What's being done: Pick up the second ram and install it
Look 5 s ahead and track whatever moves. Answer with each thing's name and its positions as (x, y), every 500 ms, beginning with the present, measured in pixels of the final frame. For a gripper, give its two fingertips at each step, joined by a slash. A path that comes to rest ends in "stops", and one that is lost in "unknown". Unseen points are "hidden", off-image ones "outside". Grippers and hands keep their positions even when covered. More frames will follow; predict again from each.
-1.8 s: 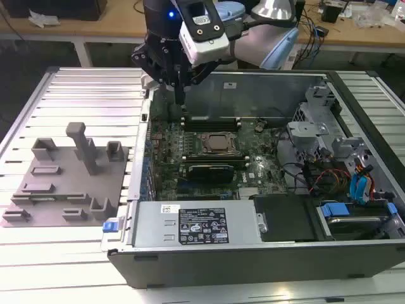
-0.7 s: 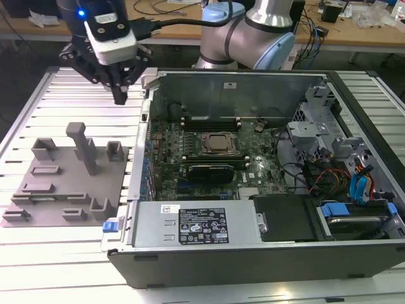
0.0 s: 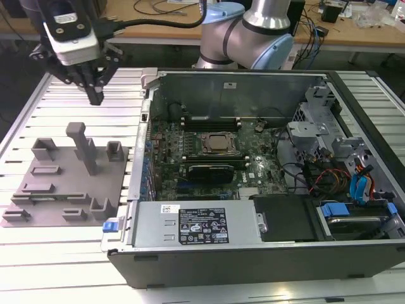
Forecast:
gripper: (90, 102)/(90, 102) (71, 102)/(71, 102) (58, 102)/(58, 102) (45, 102)/(45, 102) (30, 103)/(30, 103) (13, 104)/(13, 104) (16, 107)/(16, 107) (16, 120)/(16, 120) stops

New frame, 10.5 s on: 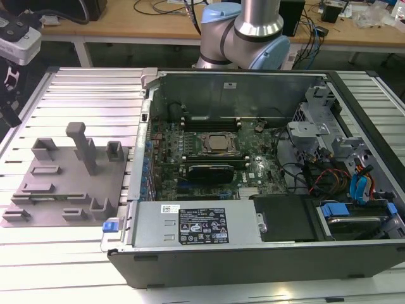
gripper: (11, 122)/(11, 122) (11, 122)/(11, 122) (10, 122)/(10, 122) (10, 123)/(10, 123) (9, 123)/(9, 123) (8, 123)/(8, 123) (9, 123)/(8, 124) (11, 120)/(5, 128) (12, 122)/(6, 130) (11, 122)/(6, 130) (13, 125)/(8, 133)

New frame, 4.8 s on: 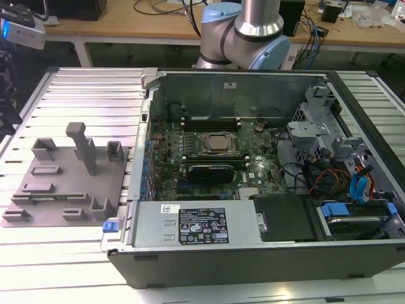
gripper: (12, 124)/(7, 132) (14, 127)/(9, 135) (16, 130)/(10, 138) (17, 132)/(12, 141) (18, 135)/(13, 143) (20, 138)/(15, 146) (22, 141)/(17, 149) (24, 144)/(19, 152) (26, 147)/(21, 155) (27, 149)/(22, 157) (28, 151)/(24, 159)

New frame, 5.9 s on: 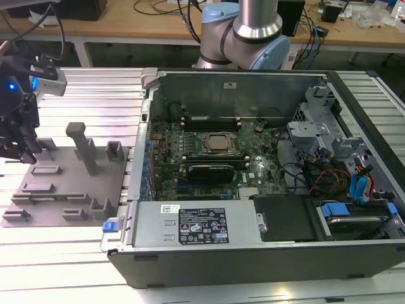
gripper: (30, 154)/(26, 162) (31, 156)/(27, 164) (33, 160)/(29, 168) (35, 162)/(30, 170) (36, 164)/(32, 172) (35, 173)/(31, 181) (39, 177)/(35, 185) (40, 179)/(36, 187) (41, 181)/(38, 189) (42, 183)/(39, 191) (43, 188)/(40, 196)

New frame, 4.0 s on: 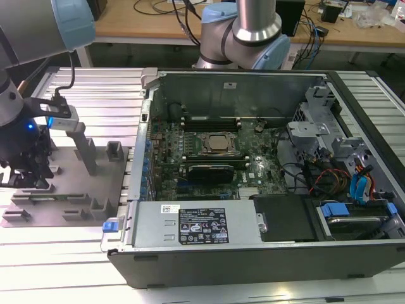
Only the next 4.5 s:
green RAM stick: (49, 198) (49, 198) (49, 198) (49, 198) (49, 198) (49, 197) (49, 197) (48, 195) (47, 193) (45, 191)
gripper: (41, 181)/(38, 189) (42, 183)/(39, 191) (43, 188)/(40, 196) (44, 194)/(41, 202) (46, 197)/(43, 205) (45, 200)/(45, 201) (45, 200)/(45, 201) (44, 199)/(44, 200) (43, 196)/(42, 196) (41, 193)/(41, 193)

